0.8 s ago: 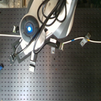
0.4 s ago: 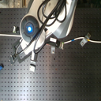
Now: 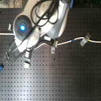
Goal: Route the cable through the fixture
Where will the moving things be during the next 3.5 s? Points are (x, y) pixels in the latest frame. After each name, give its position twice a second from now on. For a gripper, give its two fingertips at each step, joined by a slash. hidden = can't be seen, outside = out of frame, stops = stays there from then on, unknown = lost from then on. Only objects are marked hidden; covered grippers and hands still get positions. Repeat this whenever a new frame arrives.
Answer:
white cable with colored marks: (49, 44) (48, 44) (47, 44) (47, 44) (47, 44) (47, 43) (47, 43) (48, 45)
robot's right gripper: (39, 42)/(40, 42) (34, 39)/(35, 39) (32, 36)/(33, 35) (31, 35)/(32, 34) (31, 34)/(32, 34) (31, 31)/(32, 30) (28, 31)/(29, 31) (30, 36)/(31, 36)

